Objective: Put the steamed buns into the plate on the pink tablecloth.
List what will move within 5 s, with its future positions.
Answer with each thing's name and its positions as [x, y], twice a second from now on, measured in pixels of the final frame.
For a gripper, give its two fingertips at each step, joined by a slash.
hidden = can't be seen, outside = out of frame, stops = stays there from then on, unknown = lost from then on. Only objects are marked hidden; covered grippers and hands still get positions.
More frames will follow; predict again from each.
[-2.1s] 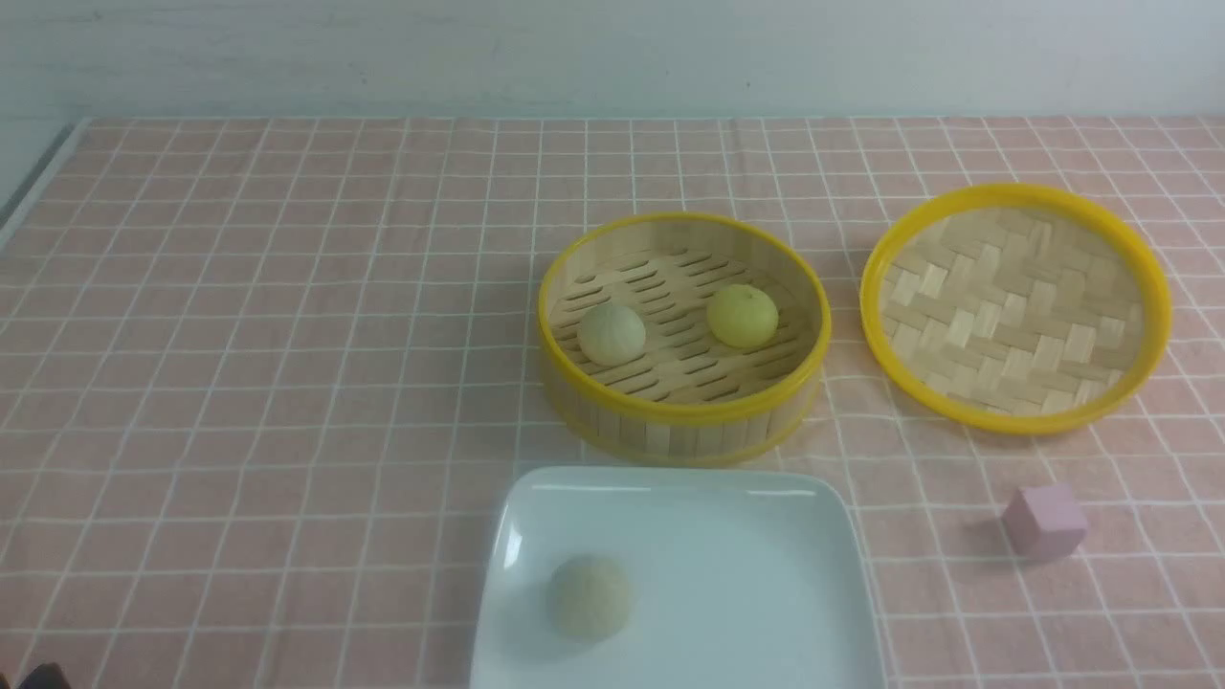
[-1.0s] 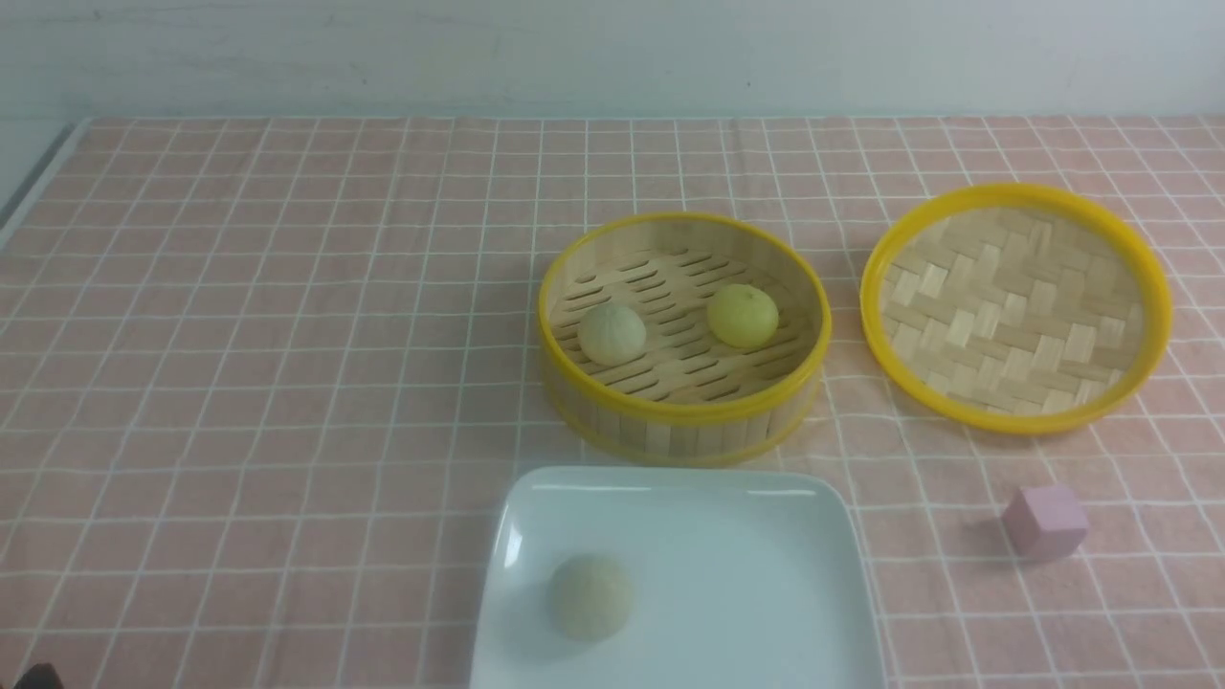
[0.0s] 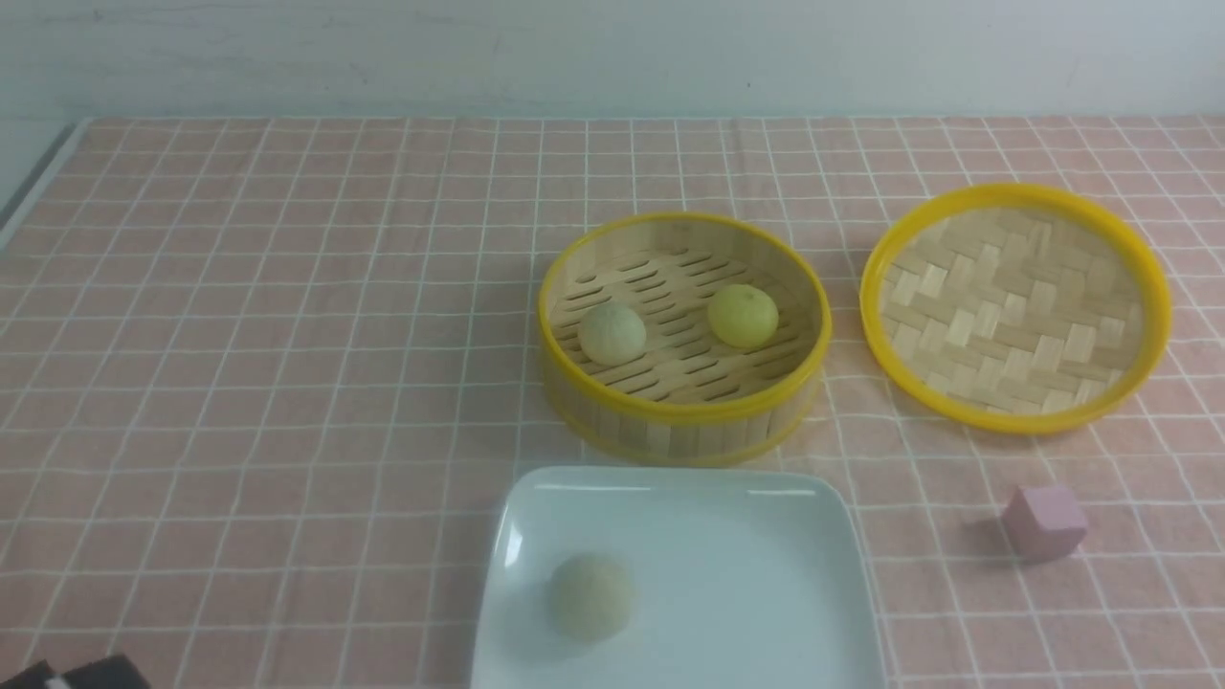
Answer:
yellow steamed bun: [743, 316] [743, 316] [743, 316] [743, 316] [758, 427] [773, 537] [781, 578] stops
white steamed bun: [611, 333] [611, 333] [611, 333] [611, 333] [611, 333] [611, 333] [611, 333] [611, 333] [611, 333] [624, 380] [657, 498]
robot's left gripper: [115, 682]/[116, 682] outside outside outside outside [174, 687]/[193, 680] [293, 503]/[293, 503] [594, 355]/[616, 350] [596, 301]/[636, 297] [629, 262]/[632, 261] [707, 522]/[712, 523]
robot's right gripper: outside [992, 445]/[1005, 448] [767, 279]/[802, 275] [741, 298]/[746, 297] [783, 431]/[786, 430] [725, 510]/[784, 490] [1167, 532]/[1168, 531] [1170, 592]/[1171, 591] [1168, 591]/[1172, 588] stops

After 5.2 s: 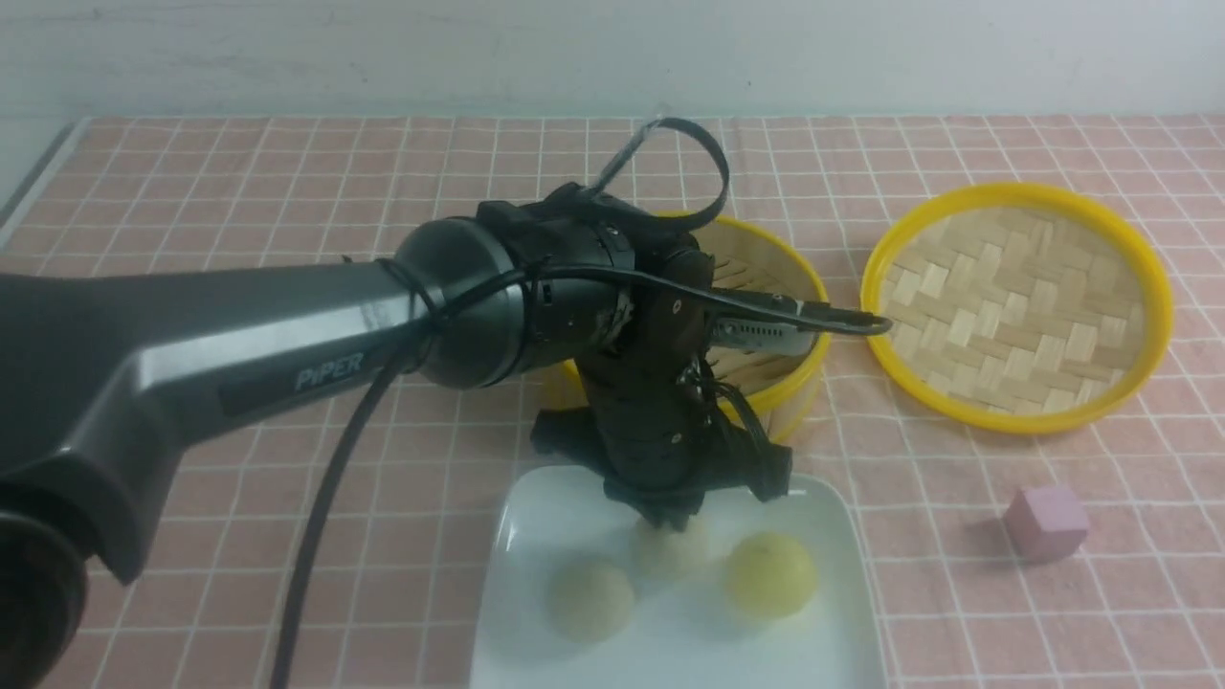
robot's left gripper: [673, 513]/[684, 515] [653, 518]/[710, 526] [661, 509]/[719, 516] [665, 399]/[728, 403] [510, 319]/[574, 327] [177, 376]/[177, 376] [277, 523]/[279, 524] [344, 527]/[347, 529] [185, 592]/[193, 593] outside/[0, 686] outside

